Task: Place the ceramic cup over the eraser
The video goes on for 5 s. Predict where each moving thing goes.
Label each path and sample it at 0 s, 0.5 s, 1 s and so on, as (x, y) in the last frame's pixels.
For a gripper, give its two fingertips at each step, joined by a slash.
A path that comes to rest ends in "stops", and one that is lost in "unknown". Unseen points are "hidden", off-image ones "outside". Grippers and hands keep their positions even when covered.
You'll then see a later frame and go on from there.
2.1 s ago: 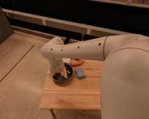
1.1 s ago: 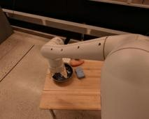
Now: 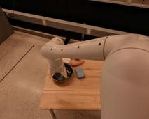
robot's right gripper: (52, 78)/(66, 77) (52, 76)/(66, 74) (52, 61)/(66, 59) (51, 60)/(65, 58) (55, 54)/(68, 51) (57, 54)/(70, 51) (59, 48)/(71, 46) (60, 43)/(71, 43) (59, 43)/(71, 43) (60, 45)/(70, 41) (60, 45)/(70, 42)

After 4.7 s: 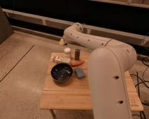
white ceramic cup: (67, 53) (67, 53) (67, 53) (67, 53) (67, 53) (67, 53) (67, 53) (64, 50) (61, 43) (61, 40) (66, 40)
robot's right gripper: (60, 45)/(70, 41) (60, 45)/(70, 43) (59, 47)/(69, 45) (60, 49)/(69, 46) (61, 51)/(70, 48) (63, 53)/(70, 51) (66, 52)/(67, 52) (64, 47)/(64, 47) (62, 40)/(63, 39) (63, 37)/(64, 36) (69, 35)/(70, 35)

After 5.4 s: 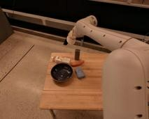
white ceramic cup: (71, 39) (70, 38) (69, 40) (68, 42) (67, 43) (71, 44) (75, 43) (78, 44) (79, 45) (80, 46) (79, 46)
robot's right gripper: (74, 37)/(74, 37) (71, 34)/(72, 33) (71, 37)/(72, 37) (69, 40)/(70, 40) (69, 40)/(70, 40) (75, 40)/(76, 40) (75, 40)/(76, 40) (79, 40)/(80, 40) (80, 42)/(80, 42) (80, 43)/(81, 43) (80, 44)/(80, 44)

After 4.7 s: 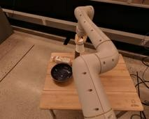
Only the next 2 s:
white ceramic cup: (80, 46) (79, 47) (79, 47) (78, 47) (77, 49)
robot's right gripper: (80, 43)/(81, 43) (79, 44)/(80, 43) (79, 43)/(80, 43) (78, 45)/(79, 44) (78, 46)/(78, 46)

